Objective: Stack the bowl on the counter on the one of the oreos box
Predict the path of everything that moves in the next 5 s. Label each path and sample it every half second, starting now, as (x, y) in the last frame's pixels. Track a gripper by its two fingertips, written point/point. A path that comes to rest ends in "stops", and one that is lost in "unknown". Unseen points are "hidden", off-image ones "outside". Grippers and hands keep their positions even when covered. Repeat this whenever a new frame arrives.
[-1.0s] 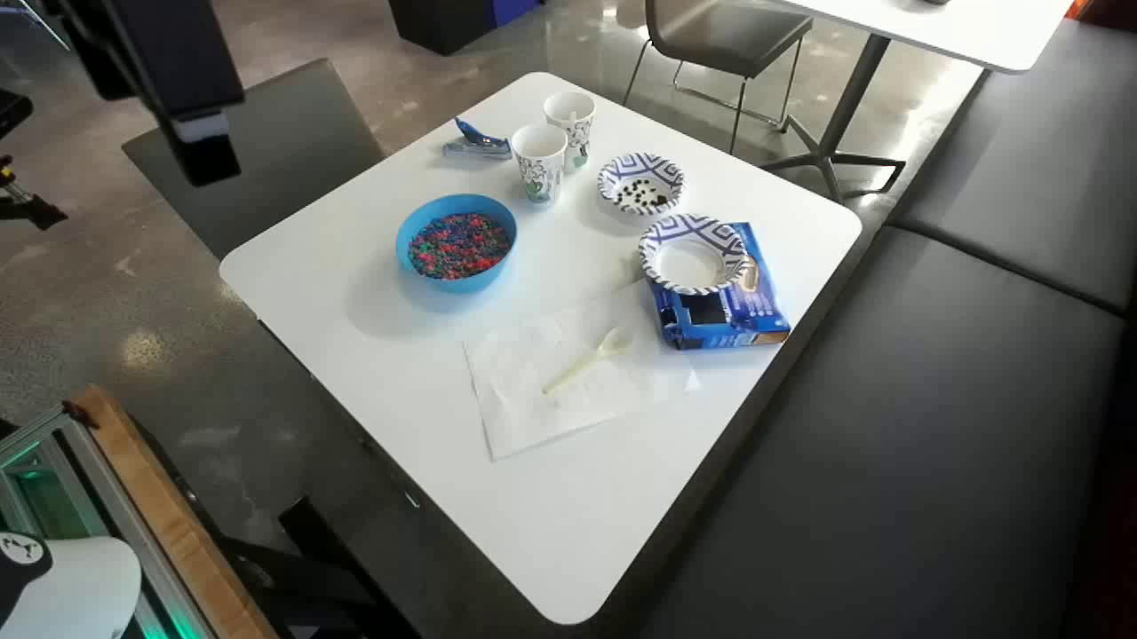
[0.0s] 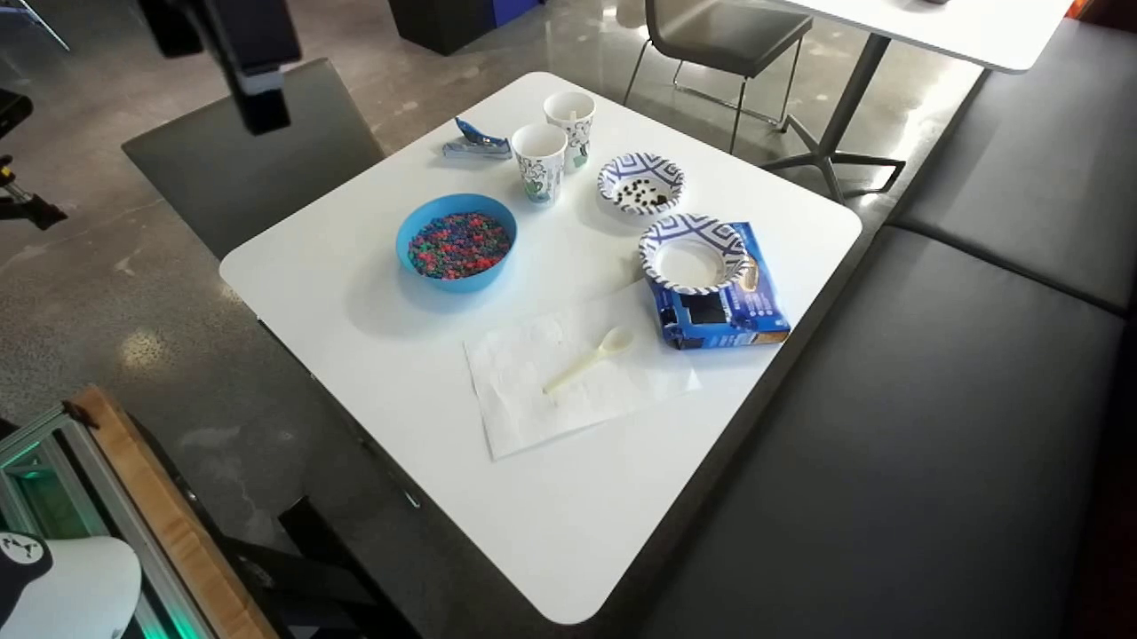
patterned paper bowl with dark bits: (640, 185) (640, 185) (640, 185) (640, 185) (640, 185) (640, 185) (640, 185) (639, 184) (638, 175) (646, 149) (687, 136)
gripper: (274, 129)/(193, 61) (447, 49)/outside (594, 88)/(568, 23) (631, 151)/(626, 98) (608, 200)/(608, 155) (611, 198)/(611, 153) (625, 225)/(627, 181) (629, 231)/(632, 198) (634, 215)/(635, 206) (641, 185)/(641, 183) (677, 161)/(677, 159)

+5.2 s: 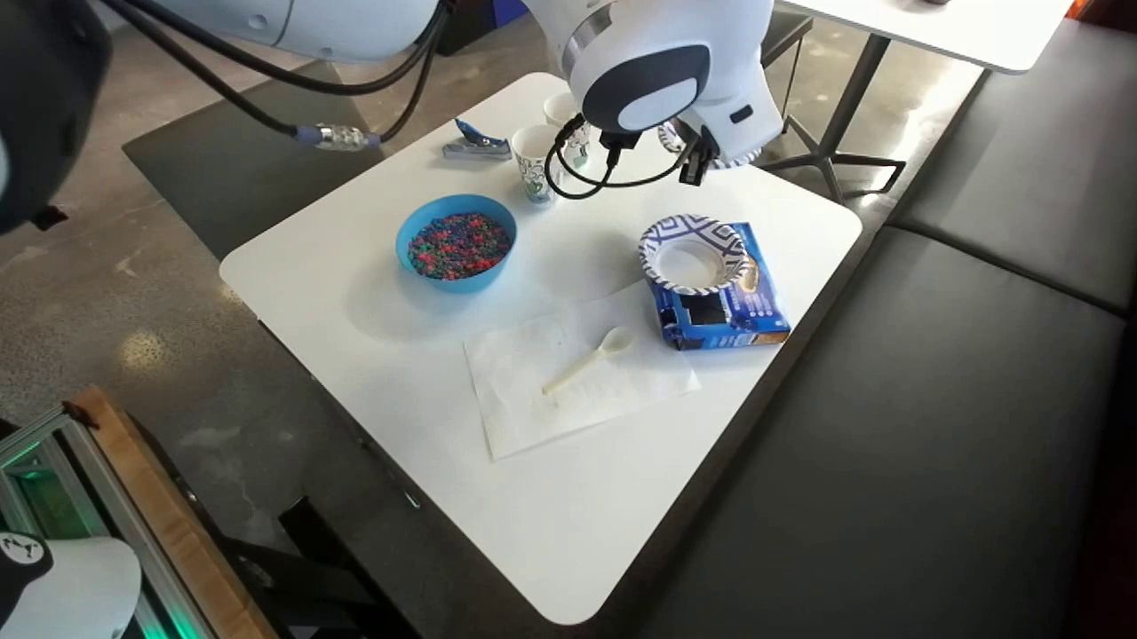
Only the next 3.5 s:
patterned paper bowl with dark bits: (709, 135) (712, 190) (714, 196) (711, 216) (706, 241) (698, 250) stops
gripper: (699, 173)/(700, 171) (702, 240)/(703, 238) (703, 235)/(703, 233) (719, 266)/(720, 264) (714, 295)/(714, 292) (701, 282)/(700, 279) (695, 274)/(694, 271) (702, 276)/(700, 267)

